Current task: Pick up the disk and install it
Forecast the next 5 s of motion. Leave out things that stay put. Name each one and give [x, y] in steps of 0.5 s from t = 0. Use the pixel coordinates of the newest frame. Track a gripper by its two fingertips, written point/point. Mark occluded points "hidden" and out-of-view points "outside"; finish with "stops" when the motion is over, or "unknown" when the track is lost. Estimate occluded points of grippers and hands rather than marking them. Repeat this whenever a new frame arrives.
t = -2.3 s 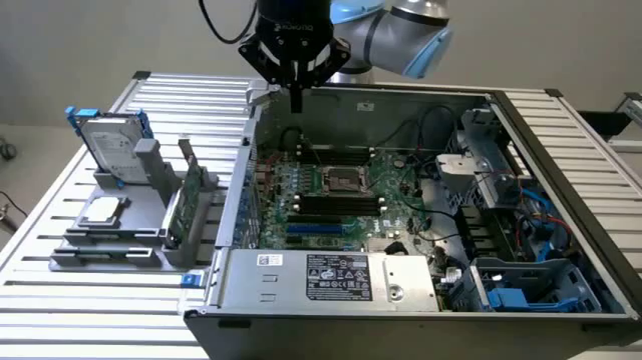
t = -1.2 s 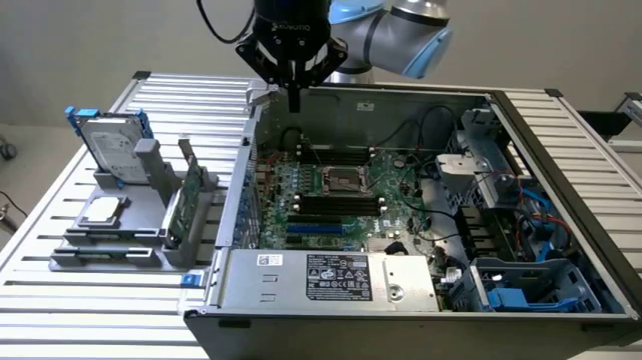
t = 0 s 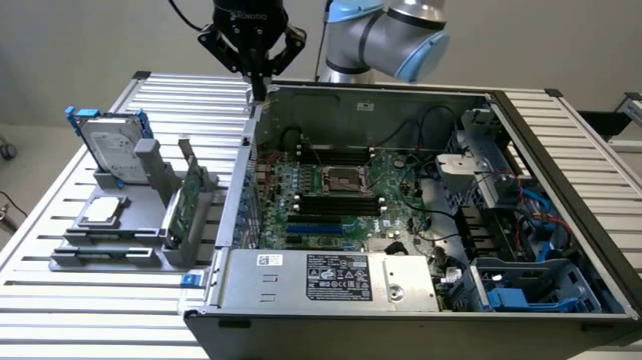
gripper: [261, 103]/[261, 103] [245, 100]/[245, 100] [230, 98]/[229, 98] [214, 97]/[213, 97] [197, 96]/[197, 96] [182, 96]/[181, 96] [166, 96]/[165, 96] [150, 95]/[149, 95] [134, 94]/[134, 94] [120, 93]/[119, 93] [105, 92]/[105, 92]

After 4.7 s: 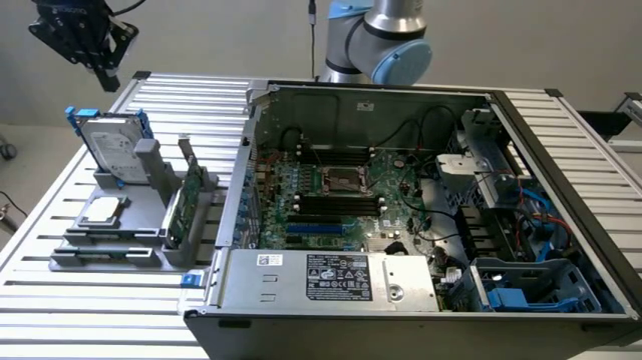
gripper: [114, 93]/[114, 93] [100, 92]/[99, 92] [86, 91]/[86, 91] stops

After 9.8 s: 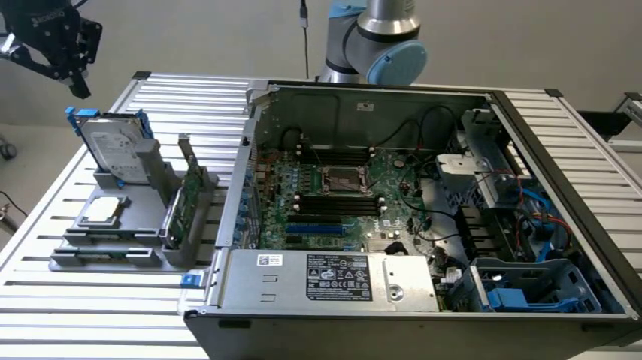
gripper: [86, 100]/[85, 100] [86, 100]/[85, 100] [86, 100]/[85, 100] [86, 100]/[86, 100] [86, 100]/[86, 101] [86, 101]/[86, 101] [83, 103]/[83, 103] [85, 101]/[81, 107] [89, 98]/[79, 113] [92, 102]/[81, 119] [95, 106]/[83, 124]

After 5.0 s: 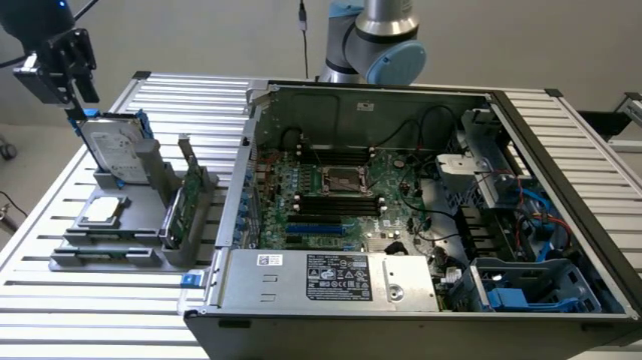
gripper: [95, 106]/[83, 124] [97, 111]/[86, 128] [100, 116]/[89, 133] [102, 120]/[91, 137] [104, 124]/[92, 141] stops

